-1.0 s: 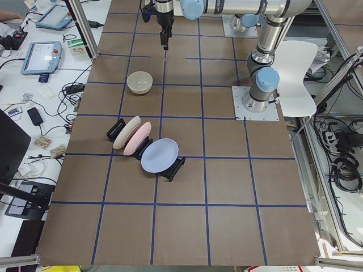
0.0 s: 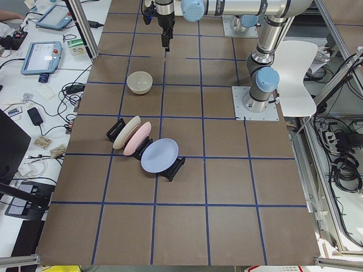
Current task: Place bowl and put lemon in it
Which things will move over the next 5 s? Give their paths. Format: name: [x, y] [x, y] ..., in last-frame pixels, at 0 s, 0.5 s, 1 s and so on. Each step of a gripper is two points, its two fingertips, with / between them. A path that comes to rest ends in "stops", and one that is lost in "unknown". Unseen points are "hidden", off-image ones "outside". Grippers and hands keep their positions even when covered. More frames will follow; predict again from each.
cream bowl: [140, 83] [140, 83] [140, 83] [140, 83] [140, 83] [139, 82] [138, 77] [136, 71] [140, 57] [149, 49] [155, 50]
left gripper: [167, 52]/[164, 46] [161, 56]/[158, 51] [154, 61]/[151, 56] [149, 71]/[145, 67] [144, 86]/[140, 82] [139, 100]/[135, 97] [137, 91]/[134, 89] [136, 82]/[132, 81] [140, 67]/[137, 64] [150, 58]/[147, 56] [155, 59]/[152, 57]

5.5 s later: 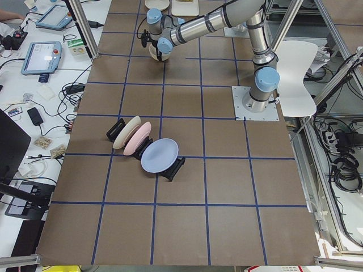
left gripper: [161, 61]/[158, 58] [155, 60]/[152, 57] [150, 60]/[147, 56] [150, 56]/[147, 51] [155, 47]/[152, 43] [160, 39]/[158, 35] [166, 43]/[164, 39] [171, 46]/[168, 41] stops

